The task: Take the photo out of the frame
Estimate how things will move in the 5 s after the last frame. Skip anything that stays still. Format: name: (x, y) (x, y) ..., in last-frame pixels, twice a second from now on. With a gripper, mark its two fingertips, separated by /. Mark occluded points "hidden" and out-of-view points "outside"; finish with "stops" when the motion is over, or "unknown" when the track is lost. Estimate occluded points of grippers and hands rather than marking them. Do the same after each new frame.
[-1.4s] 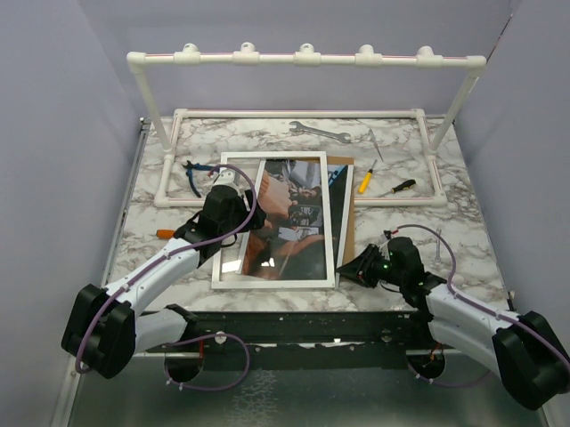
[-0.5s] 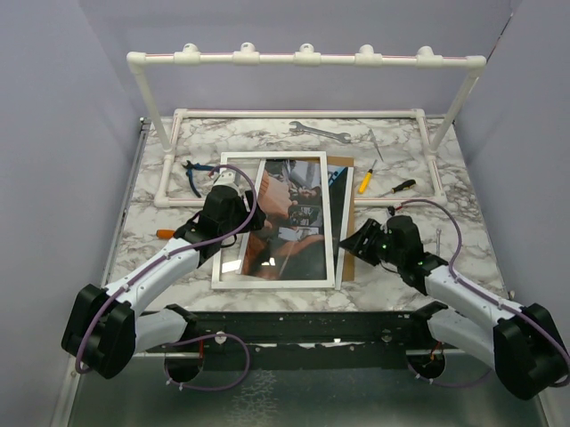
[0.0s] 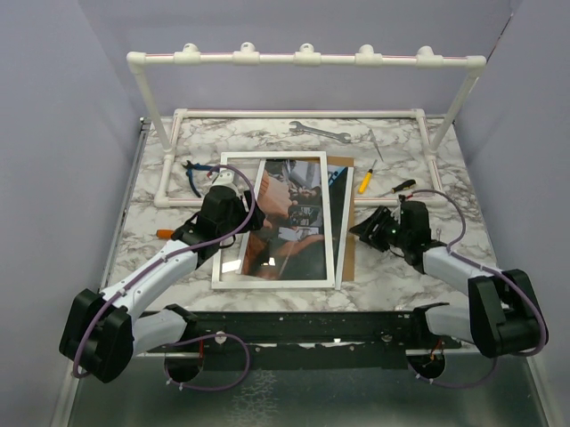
robot's right gripper: (351, 229)/(359, 236) (355, 182)/(364, 188) (350, 165)/(358, 171) (348, 166)/(357, 171) (347, 166)/(355, 171) (346, 164)/(353, 169) (344, 162)/(350, 166) (343, 163)/(349, 168) (342, 166)/(346, 169) (339, 182)/(341, 184) (340, 184)/(340, 184)

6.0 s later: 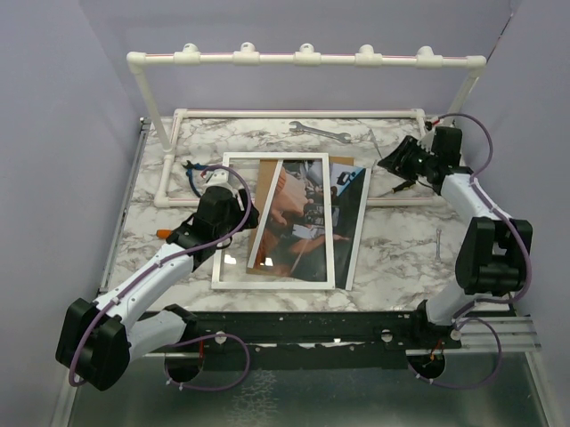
printed photo: (312, 221) (312, 221) (312, 221) (311, 219) (314, 218) (328, 212) (362, 202) (385, 203) (399, 202) stops
robot's left gripper: (237, 215)/(257, 212) (238, 217)/(258, 215) (239, 217)/(259, 215) (239, 217)/(259, 215) (239, 217)/(259, 214) (238, 217)/(258, 215) (241, 218)/(261, 214) (244, 219)/(264, 217) (237, 214)/(257, 211) (210, 209)/(236, 199) (214, 216)/(235, 207)
robot's right gripper: (378, 164)/(387, 170) (363, 194)/(373, 203) (357, 205)/(361, 210) (350, 201)/(352, 204) (346, 201)/(346, 201) (353, 183)/(353, 183) (398, 163)/(398, 163) (423, 173)/(423, 173) (430, 160)/(450, 164) (409, 160)/(436, 167) (344, 192)/(367, 194)

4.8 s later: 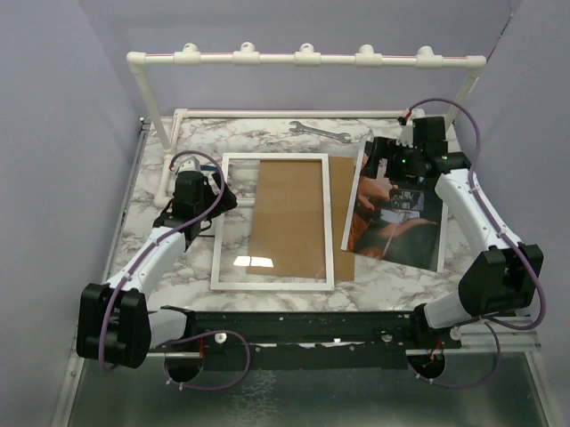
printed photo: (399, 205) (399, 205) (400, 205) (404, 207) (407, 209) stops
white picture frame: (274, 221) (275, 221) (282, 222) (294, 224) (303, 225) (304, 223) (306, 220) (305, 219) (305, 219) (304, 219) (297, 218)
robot's left gripper: (210, 208)/(235, 197) (216, 217)/(236, 208) (228, 218)/(238, 214) (242, 220)/(249, 217) (249, 219)/(255, 217) (250, 217)/(255, 215) (252, 215)/(257, 213) (246, 206)/(260, 203) (242, 209)/(257, 204) (241, 211)/(256, 207) (231, 218)/(247, 212)
robot's right gripper: (363, 173)/(390, 177) (330, 205)/(352, 206) (327, 203)/(347, 204) (332, 204)/(351, 206) (336, 209)/(355, 211) (338, 211)/(359, 213) (342, 210)/(366, 213) (341, 220)/(364, 224) (338, 229)/(362, 234) (336, 231)/(359, 236) (333, 229)/(351, 233)

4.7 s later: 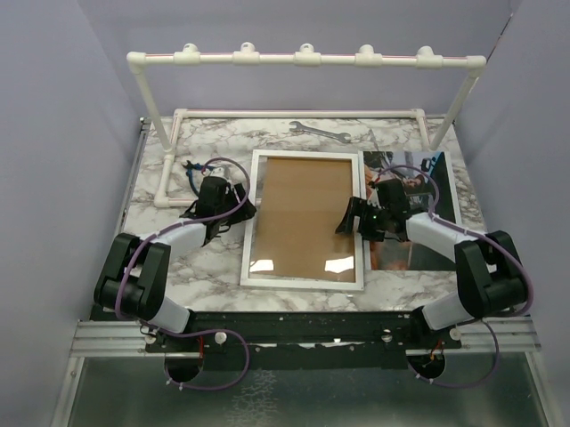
white picture frame: (304, 219) (293, 218) (293, 218) (291, 218) (292, 216) (295, 214) (298, 213) (299, 213) (300, 212) (298, 215) (294, 214)
brown backing board: (308, 218) (298, 216) stops
robot's left gripper: (240, 213)/(255, 209) (225, 218)/(242, 211) (233, 214)/(247, 207) (241, 215)/(248, 212) (241, 211)/(246, 209) (244, 210)/(249, 207) (247, 209)/(252, 207) (250, 209)/(254, 207) (251, 207)/(255, 204) (230, 214)/(250, 204) (214, 214)/(236, 202)
robot's right gripper: (337, 231)/(357, 236) (329, 228)/(348, 232) (331, 221)/(350, 224) (335, 222)/(348, 224) (333, 221)/(350, 224) (337, 220)/(353, 223) (337, 221)/(355, 225) (338, 220)/(356, 224) (342, 222)/(356, 224) (339, 223)/(358, 226) (330, 229)/(348, 233)

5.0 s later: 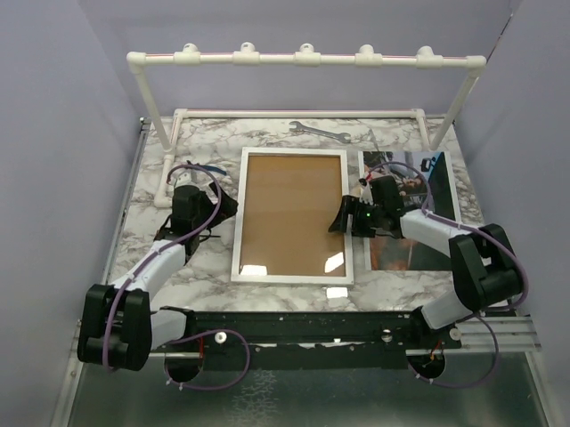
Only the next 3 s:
robot's left gripper: (213, 214)/(236, 202) (208, 217)/(231, 205) (193, 201)/(218, 190) (176, 209)/(201, 194) (173, 209)/(202, 199) (179, 202)/(207, 197) (181, 201)/(209, 197)
robot's right gripper: (329, 229)/(347, 233) (332, 214)/(357, 218) (362, 196)/(391, 194) (401, 187)/(432, 194) (401, 198)/(427, 203) (400, 194)/(429, 199) (400, 194)/(429, 199)

